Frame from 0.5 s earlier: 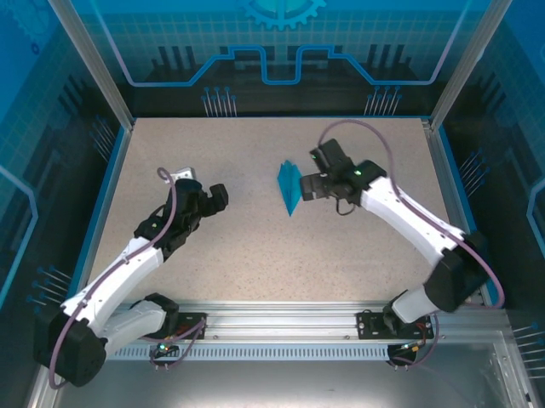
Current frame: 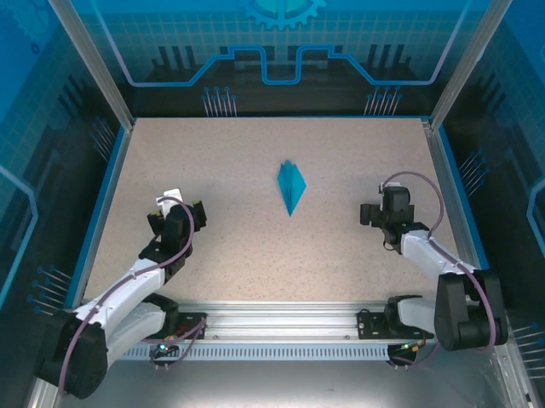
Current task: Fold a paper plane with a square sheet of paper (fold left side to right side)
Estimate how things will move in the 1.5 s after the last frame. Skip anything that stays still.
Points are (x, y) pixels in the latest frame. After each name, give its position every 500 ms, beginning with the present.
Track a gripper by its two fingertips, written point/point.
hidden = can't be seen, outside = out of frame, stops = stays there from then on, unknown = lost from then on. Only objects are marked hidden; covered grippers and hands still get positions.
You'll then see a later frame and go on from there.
robot's left gripper: (160, 211)/(192, 203) (162, 203)/(192, 198) (175, 194)/(203, 191) (175, 192)/(204, 190)
robot's right gripper: (368, 209)/(399, 210) (356, 191)/(385, 188) (351, 191)/(379, 187) (350, 192)/(378, 187)

